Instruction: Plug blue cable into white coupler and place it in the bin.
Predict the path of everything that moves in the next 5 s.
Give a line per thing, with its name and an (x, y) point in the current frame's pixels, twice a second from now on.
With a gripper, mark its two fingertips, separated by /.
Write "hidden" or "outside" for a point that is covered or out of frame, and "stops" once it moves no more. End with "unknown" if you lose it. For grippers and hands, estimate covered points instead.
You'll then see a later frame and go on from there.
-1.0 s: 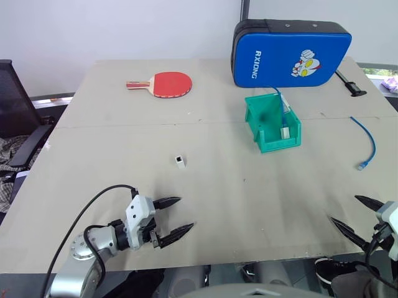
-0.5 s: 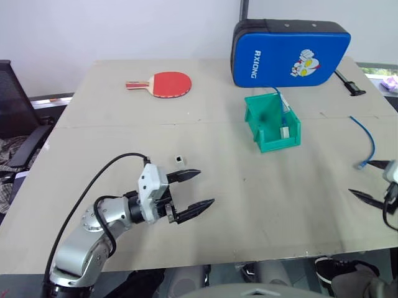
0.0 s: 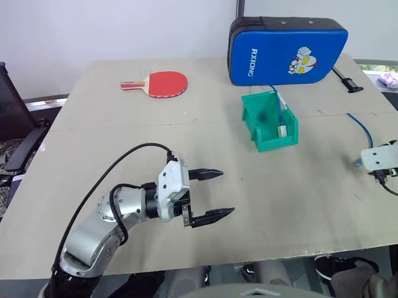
blue network cable: (368, 139) (367, 138) (338, 146) (302, 156) (274, 165) (274, 165) (277, 164) (283, 155) (285, 156) (292, 150) (293, 147)
left gripper: (224, 173)/(235, 209) (221, 174)/(234, 209) (219, 171)/(232, 203) (217, 167)/(230, 196) (218, 165)/(229, 189) (239, 163)/(248, 180) (249, 170)/(254, 175) (253, 166)/(255, 169) (254, 168)/(256, 171) (241, 161)/(248, 169) (170, 147)/(183, 159)
right gripper: (363, 153)/(360, 169) (352, 149)/(357, 169) (329, 151)/(329, 173) (302, 154)/(296, 180) (286, 163)/(273, 192) (305, 179)/(286, 206) (305, 185)/(281, 203) (276, 169)/(261, 174) (262, 160)/(254, 162) (261, 158)/(256, 160) (263, 155)/(259, 157)

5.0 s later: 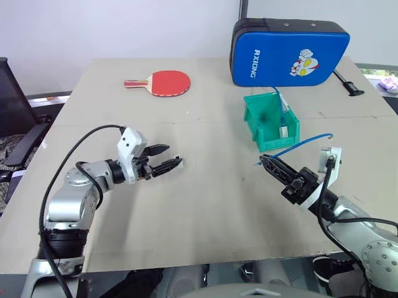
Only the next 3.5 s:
blue network cable: (293, 147) (288, 136) (284, 121) (261, 129) (249, 130) (242, 132) (240, 136) (231, 103)
white cable coupler: (178, 161) (197, 163) (220, 165) (235, 170) (235, 173) (235, 176) (235, 176) (242, 144)
left gripper: (170, 147)/(183, 159) (195, 156)/(203, 167) (227, 164)/(230, 172) (241, 170)/(245, 179) (240, 173)/(244, 181) (241, 175)/(244, 183) (240, 176)/(243, 184) (249, 144)/(253, 149)
right gripper: (263, 155)/(259, 157) (256, 149)/(252, 153) (249, 142)/(245, 147) (239, 159)/(236, 164) (233, 162)/(232, 168) (232, 166)/(231, 172) (231, 166)/(229, 177) (287, 153)/(271, 173)

